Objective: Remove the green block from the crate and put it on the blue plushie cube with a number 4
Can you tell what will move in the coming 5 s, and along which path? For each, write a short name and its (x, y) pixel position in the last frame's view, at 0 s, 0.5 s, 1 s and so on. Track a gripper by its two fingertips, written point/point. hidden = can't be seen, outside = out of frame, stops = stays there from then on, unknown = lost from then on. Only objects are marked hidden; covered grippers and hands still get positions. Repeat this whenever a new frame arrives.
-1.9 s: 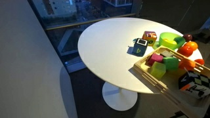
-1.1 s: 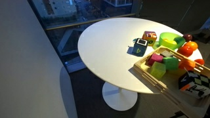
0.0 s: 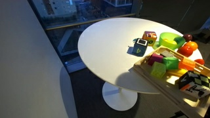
gripper: outside (203, 36)/(194, 44) (191, 45)/(182, 52) (191, 45)/(182, 52) (188, 49)/(179, 56) (182, 53)/(173, 61) (177, 55)/(169, 63) (173, 58)/(167, 64) (169, 59)/(167, 61) (168, 59)/(167, 59) (170, 56)/(169, 57)

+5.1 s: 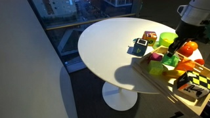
green block: (170, 60) (168, 55) (163, 46) (158, 38) (152, 34) (147, 34) (144, 36) (145, 37) (147, 38) stops
gripper: (170, 56)/(169, 56) (168, 50)/(167, 51) (164, 41)/(163, 42) (159, 31)/(158, 32) (153, 28)/(152, 28) (148, 29)/(147, 29) (144, 31)/(143, 32) (146, 31)/(144, 31) (151, 30)/(141, 31) (155, 30)/(142, 31) (160, 30)/(146, 32)

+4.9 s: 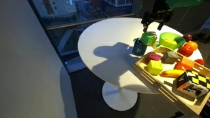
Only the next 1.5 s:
gripper: (158, 30)/(145, 32) (167, 31)/(153, 34) (180, 33)/(166, 37) (200, 29)/(186, 35)

